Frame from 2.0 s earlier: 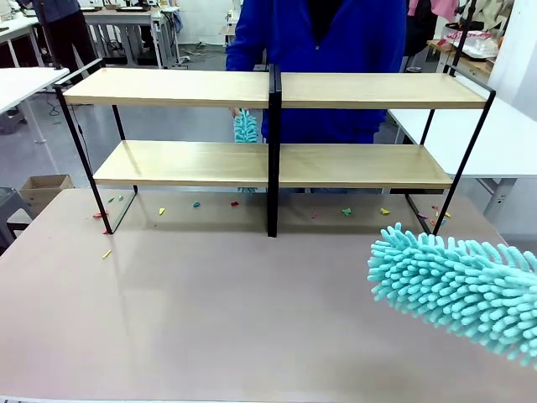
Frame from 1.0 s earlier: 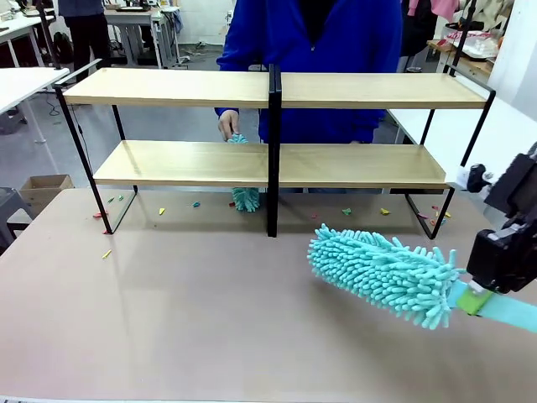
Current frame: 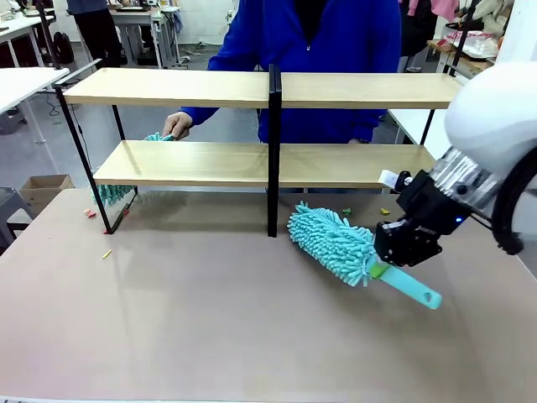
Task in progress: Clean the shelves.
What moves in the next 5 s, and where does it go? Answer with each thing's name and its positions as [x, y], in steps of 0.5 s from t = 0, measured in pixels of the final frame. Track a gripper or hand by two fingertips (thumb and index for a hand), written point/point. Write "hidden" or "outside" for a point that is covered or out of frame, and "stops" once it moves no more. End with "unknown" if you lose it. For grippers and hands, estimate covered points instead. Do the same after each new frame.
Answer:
turquoise microfiber duster: [352, 254] [332, 248] [352, 235] [400, 227] [425, 222] [402, 233] [440, 243] [482, 136] [523, 28] [521, 17] [519, 20]
turquoise microfiber duster: [132, 169] [171, 169] [216, 185] [170, 184] [134, 182] [156, 179] [161, 185] [140, 185] [119, 185] [181, 167] [236, 170]
green paper scrap: [347, 212] [347, 212] hidden hidden hidden hidden hidden hidden [365, 280] [348, 319] [343, 328]
yellow paper scrap: [384, 212] hidden [384, 212] hidden hidden [469, 221] stops
teal paper scrap: hidden [112, 201] [112, 201] [112, 201] hidden [95, 201] [95, 201] hidden hidden [95, 201] [95, 201]
coral paper scrap: [90, 214] [90, 214] [90, 214] [90, 214] [82, 208] [80, 208] [80, 208] hidden hidden [80, 208] [80, 208]
hand on the left: [175, 136]/[164, 137] [198, 134]/[188, 136] [223, 142]/[215, 145] [192, 141]/[184, 144] [172, 139]/[162, 142] [184, 139]/[175, 142] [185, 140]/[176, 144] [177, 140]/[169, 144] [169, 140]/[161, 144] [204, 134]/[196, 135] [233, 151]/[226, 156]
robot's right gripper: [378, 277]/[373, 276] [351, 274]/[347, 272] [366, 259]/[362, 257] [409, 251]/[403, 248] [426, 236]/[420, 233] [405, 249]/[399, 246] outside outside outside outside outside

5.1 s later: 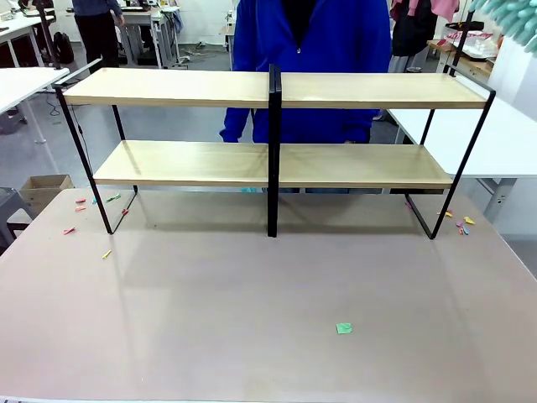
turquoise microfiber duster: [519, 20] [519, 20] [500, 108] [481, 196] [460, 269] [429, 280] [419, 291] [421, 303] [423, 310] stops
turquoise microfiber duster: [245, 172] [248, 176] [251, 177] [254, 177] [259, 177] [277, 177] [282, 176] [280, 176] [277, 176] [272, 176] [270, 176]
robot's left gripper: outside outside outside [0, 47]/outside [113, 160]/[108, 182] [143, 217]/[131, 255] [140, 200]/[127, 236] stops
robot's right gripper: outside outside outside outside outside [494, 317]/[494, 320] [490, 284]/[482, 299] [531, 214]/[505, 220] outside outside outside

